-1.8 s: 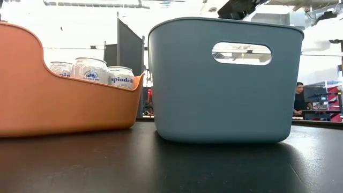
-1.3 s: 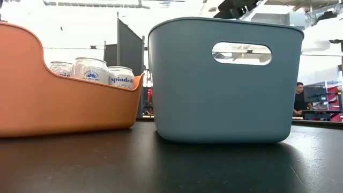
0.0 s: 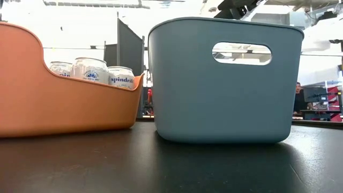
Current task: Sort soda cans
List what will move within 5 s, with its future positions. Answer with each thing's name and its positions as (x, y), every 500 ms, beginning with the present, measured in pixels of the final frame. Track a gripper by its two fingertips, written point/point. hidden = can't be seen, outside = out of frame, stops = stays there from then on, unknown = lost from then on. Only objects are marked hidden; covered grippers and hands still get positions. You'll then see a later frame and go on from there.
left gripper: outside outside outside outside outside (182, 56)/(197, 54) (176, 50)/(191, 49) (166, 44)/(181, 42) (162, 41)/(177, 39) (165, 39)/(180, 37) (166, 37)/(181, 35)
right gripper: (209, 23)/(220, 25) (209, 23)/(220, 25) (214, 20)/(224, 21) (221, 17)/(229, 18) (230, 14)/(238, 15) (240, 11)/(246, 12) (227, 35)/(235, 38) (229, 53)/(235, 54) (238, 72)/(247, 74) (227, 58)/(233, 60) (197, 43)/(208, 47)

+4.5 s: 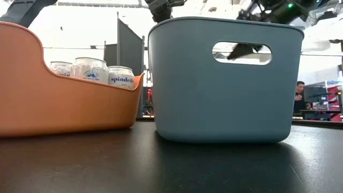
red Coca-Cola can: hidden hidden (173, 32) (173, 30) (173, 29) (174, 29) (186, 31) (212, 52) (210, 53) stops
left gripper: (165, 39)/(180, 37) (166, 37)/(181, 35) (167, 35)/(181, 34) (168, 34)/(181, 33) (168, 33)/(181, 32) (168, 32)/(183, 30) (170, 28)/(190, 22) (175, 27)/(193, 18) (193, 40)/(210, 34) (196, 48)/(210, 43) (197, 55)/(210, 51)
right gripper: (227, 58)/(233, 60) (197, 43)/(208, 47) (178, 35)/(192, 39) (173, 31)/(185, 36) (173, 29)/(183, 34) (174, 28)/(183, 33) (186, 31)/(193, 36) (208, 50)/(216, 56) (204, 53)/(211, 59) stops

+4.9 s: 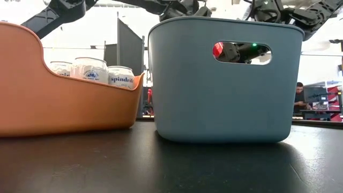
red Coca-Cola can: (210, 54) (210, 56) (210, 58) (210, 62) (210, 66) hidden hidden hidden hidden hidden hidden
left gripper: (197, 55)/(210, 50) (198, 58)/(211, 54) (199, 60)/(211, 57) (199, 65)/(211, 61) (198, 71)/(210, 68) (196, 79)/(207, 76) (192, 90)/(205, 88) (190, 96)/(203, 94) (189, 101)/(202, 99) (189, 101)/(202, 99) (186, 101)/(204, 98)
right gripper: (204, 55)/(211, 61) (204, 57)/(211, 62) (204, 59)/(211, 64) (205, 64)/(212, 69) (205, 69)/(215, 75) (208, 71)/(221, 77) (220, 67)/(231, 71) (227, 61)/(236, 65) (232, 55)/(239, 60) stops

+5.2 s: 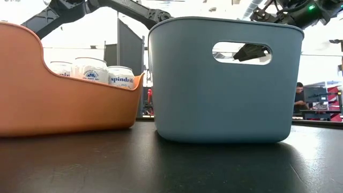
left gripper: (184, 101)/(206, 98) (184, 98)/(206, 95) (191, 76)/(210, 73) (185, 50)/(204, 46) (177, 36)/(195, 33) (159, 12)/(170, 13) (119, 45)/(129, 45) (106, 58)/(116, 58) (100, 66)/(110, 64) (90, 78)/(102, 76) (90, 78)/(102, 76)
right gripper: (233, 57)/(240, 62) (233, 57)/(240, 62) (234, 58)/(240, 62) (237, 66)/(246, 69) (238, 66)/(247, 69) (236, 64)/(244, 65) (244, 74)/(254, 77) (250, 78)/(259, 80) (262, 81)/(272, 84) (270, 93)/(280, 96) (272, 108)/(281, 111)

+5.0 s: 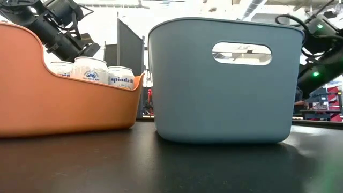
right gripper: (272, 108)/(281, 111) (265, 105)/(273, 107) (261, 104)/(269, 107) (258, 104)/(266, 107) (260, 103)/(268, 106) (248, 79)/(254, 81) (237, 70)/(244, 72) (220, 85)/(228, 87) (221, 93)/(229, 94) (233, 96)/(241, 98) (244, 98)/(252, 99)

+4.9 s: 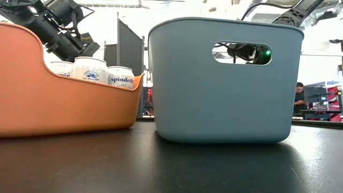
blue-gray plastic bin: (226, 80) (226, 80) (226, 80) (226, 80) (209, 78) (192, 76) (179, 75) stops
yellow plastic bin: hidden hidden (264, 102) (285, 99) (290, 97) (295, 96) (299, 95) stops
left gripper: (90, 78)/(102, 76) (90, 78)/(102, 76) (90, 78)/(102, 76) (90, 78)/(102, 76) (93, 75)/(105, 73) (96, 73)/(107, 70) (98, 70)/(109, 68) (97, 71)/(109, 68) (92, 72)/(104, 70) (60, 84)/(74, 81) (39, 87)/(55, 84)
right gripper: (241, 98)/(249, 99) (257, 98)/(265, 99) (281, 96)/(289, 98) (301, 94)/(310, 96) (297, 87)/(305, 89) (293, 80)/(300, 82) (289, 72)/(295, 74) (284, 62)/(290, 62) (277, 45)/(282, 45) (278, 23)/(281, 26) (302, 56)/(305, 57)

